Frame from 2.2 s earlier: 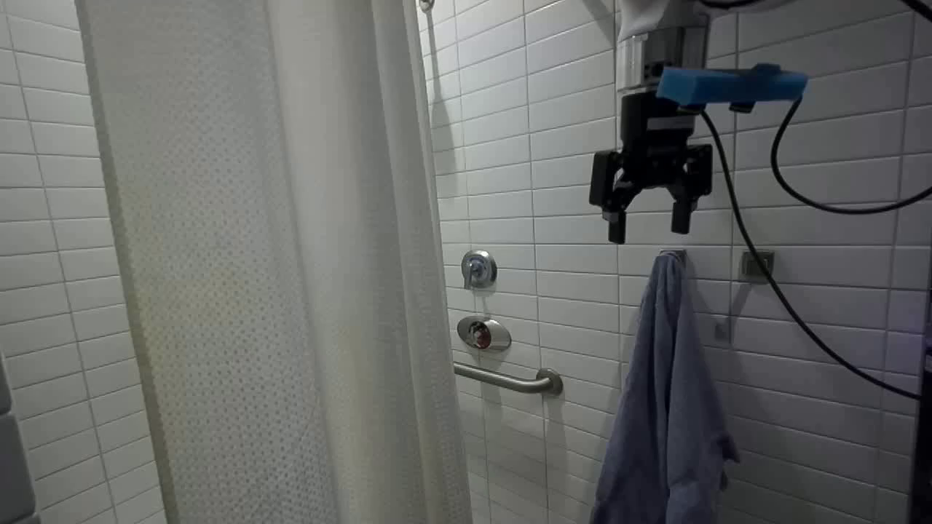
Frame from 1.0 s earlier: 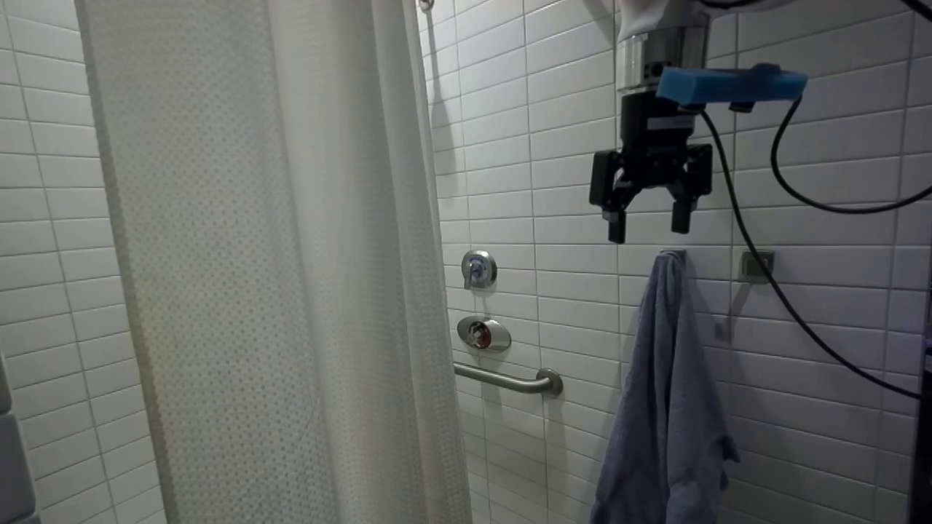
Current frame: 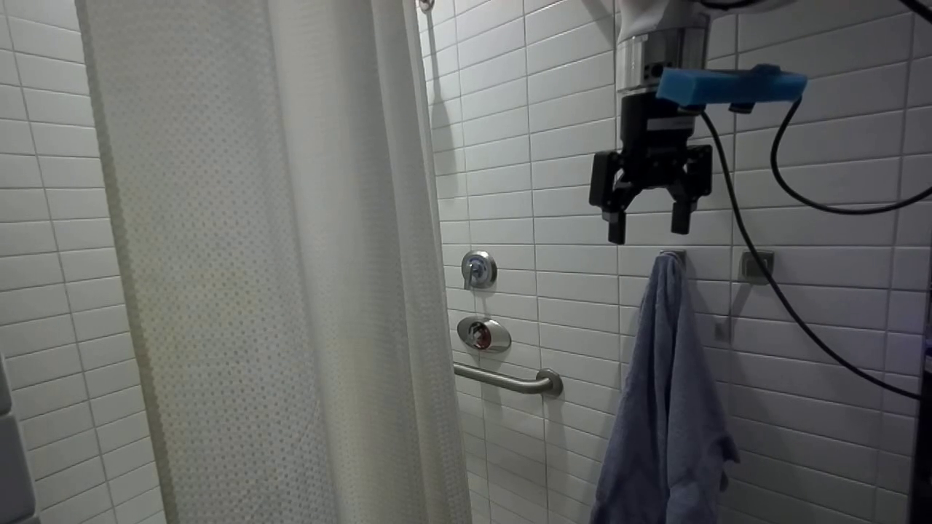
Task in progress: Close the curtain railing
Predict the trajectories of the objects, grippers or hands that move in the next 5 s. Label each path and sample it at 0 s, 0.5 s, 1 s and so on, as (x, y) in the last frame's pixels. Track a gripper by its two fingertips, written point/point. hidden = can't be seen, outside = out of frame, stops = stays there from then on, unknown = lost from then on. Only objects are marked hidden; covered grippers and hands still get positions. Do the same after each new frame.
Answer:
gripper: (675, 235)/(618, 244) (675, 235)/(618, 244) (675, 235)/(618, 244) (675, 235)/(618, 244) (675, 235)/(618, 244) (675, 235)/(618, 244) (654, 230)/(598, 238) (594, 210)/(541, 217) (592, 212)/(541, 220) (596, 191)/(568, 198) (594, 189)/(573, 195)

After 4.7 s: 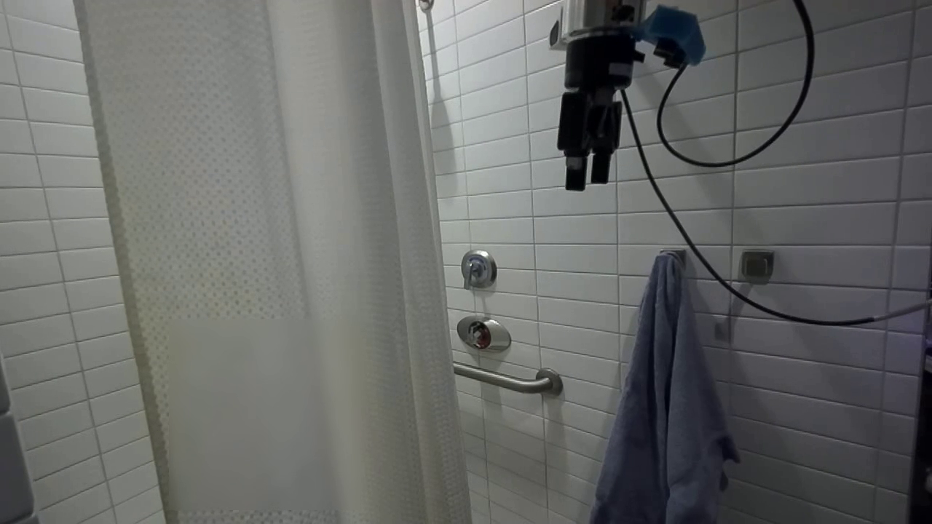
gripper: (597, 186)/(575, 192) (593, 189)/(573, 195) (537, 219)/(524, 215) (500, 220)/(491, 211) (489, 213)/(485, 199) (447, 166)/(451, 137) (446, 168)/(450, 139) (467, 155)/(469, 123) stops

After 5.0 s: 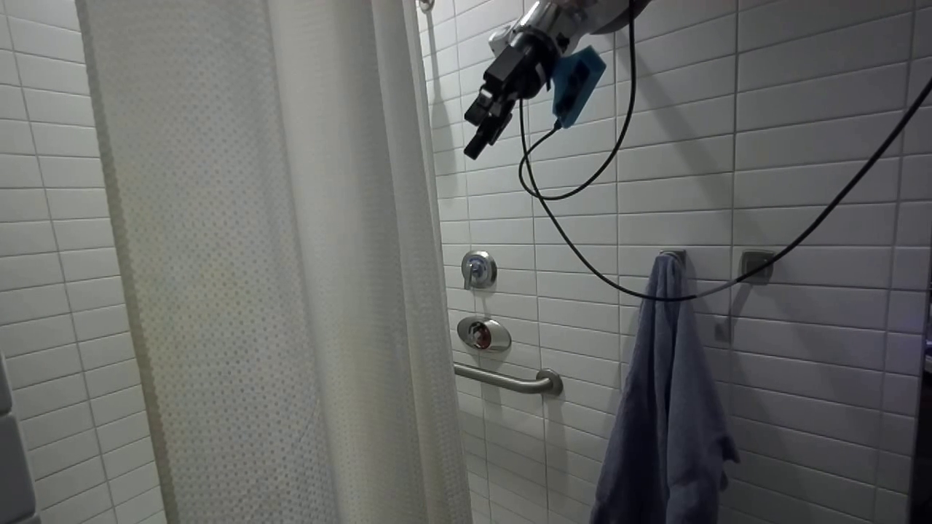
white shower curtain: (281, 259) (279, 259) (277, 259) (276, 259) (285, 259) (293, 259) (304, 258) (317, 257) (330, 256) (342, 257) (339, 256)
gripper: (468, 157)/(469, 125) (449, 166)/(455, 140) (413, 153)/(423, 121) (393, 164)/(399, 143) (398, 154)/(399, 152) (426, 159)/(426, 158) (454, 161)/(454, 161) (480, 163)/(479, 163) (511, 163)/(511, 163) (531, 158)/(531, 158) (525, 152)/(521, 156)

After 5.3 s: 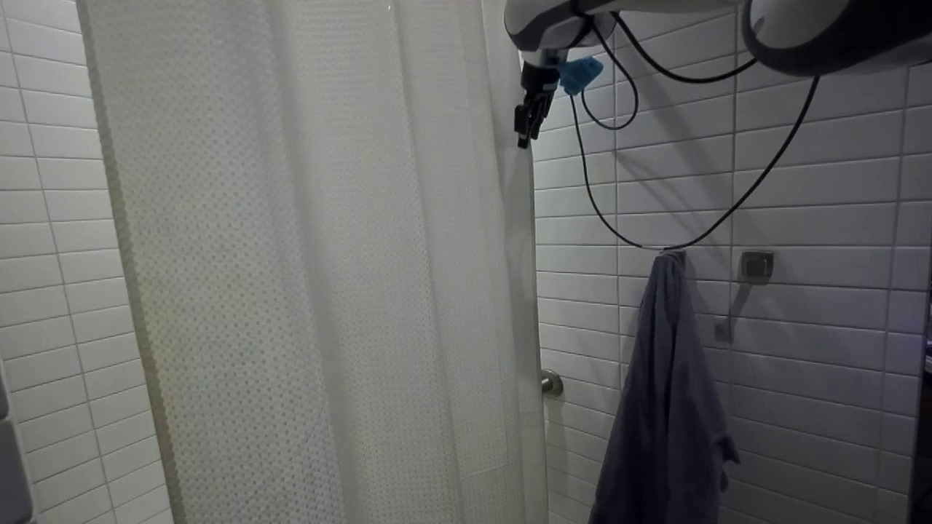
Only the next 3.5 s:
gripper: (532, 138)/(522, 147) (552, 97)/(534, 107) (573, 67)/(554, 66) (586, 53)/(564, 46) (588, 67)/(566, 61) (615, 117)/(593, 114) (665, 148)/(645, 145) (708, 190)/(692, 189)

